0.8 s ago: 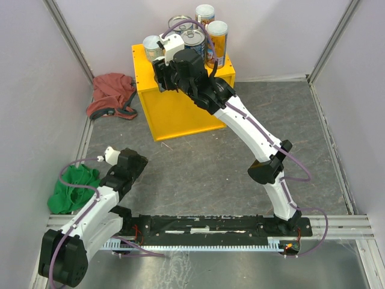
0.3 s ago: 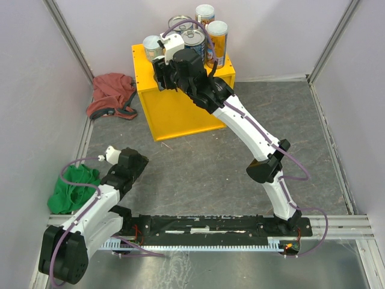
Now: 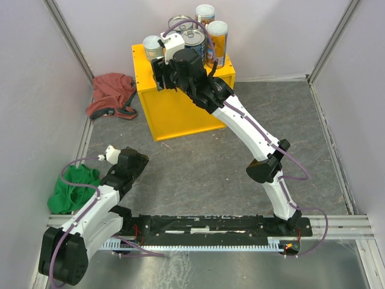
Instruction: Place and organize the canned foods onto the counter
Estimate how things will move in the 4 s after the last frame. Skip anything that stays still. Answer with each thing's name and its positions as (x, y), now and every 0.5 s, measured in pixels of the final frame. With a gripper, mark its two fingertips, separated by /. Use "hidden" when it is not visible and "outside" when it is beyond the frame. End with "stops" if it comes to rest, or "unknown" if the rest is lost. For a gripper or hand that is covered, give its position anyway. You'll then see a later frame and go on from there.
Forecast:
robot's left gripper: (138, 167)/(145, 156) (138, 166)/(145, 156) (138, 165)/(145, 154) (138, 165)/(145, 155) (138, 167)/(145, 156) (137, 163)/(144, 152) (130, 153)/(139, 144) (128, 149)/(139, 142) (129, 149)/(142, 144)
robot's right gripper: (155, 76)/(172, 68) (154, 74)/(173, 66) (157, 80)/(173, 72) (162, 76)/(167, 74) (163, 76)/(168, 73) (164, 86)/(178, 79) (227, 110)/(253, 104) (265, 137)/(290, 139) (274, 141)/(297, 147)

